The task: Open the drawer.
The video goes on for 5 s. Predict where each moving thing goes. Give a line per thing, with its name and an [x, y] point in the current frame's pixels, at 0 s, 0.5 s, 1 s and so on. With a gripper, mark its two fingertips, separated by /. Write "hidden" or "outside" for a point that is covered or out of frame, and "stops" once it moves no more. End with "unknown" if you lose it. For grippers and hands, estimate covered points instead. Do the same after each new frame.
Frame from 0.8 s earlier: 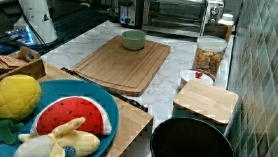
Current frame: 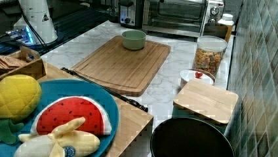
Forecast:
black robot gripper: outside [137, 25]/[157, 18] [121, 45]/[141, 36] [112, 58]/[131, 50] [108, 68]/[127, 60] [105, 75]/[125, 67] [103, 79]/[126, 72] [99, 84]/[125, 77] [92, 91]/[116, 84] [86, 98]/[108, 91] [88, 95]/[111, 90]

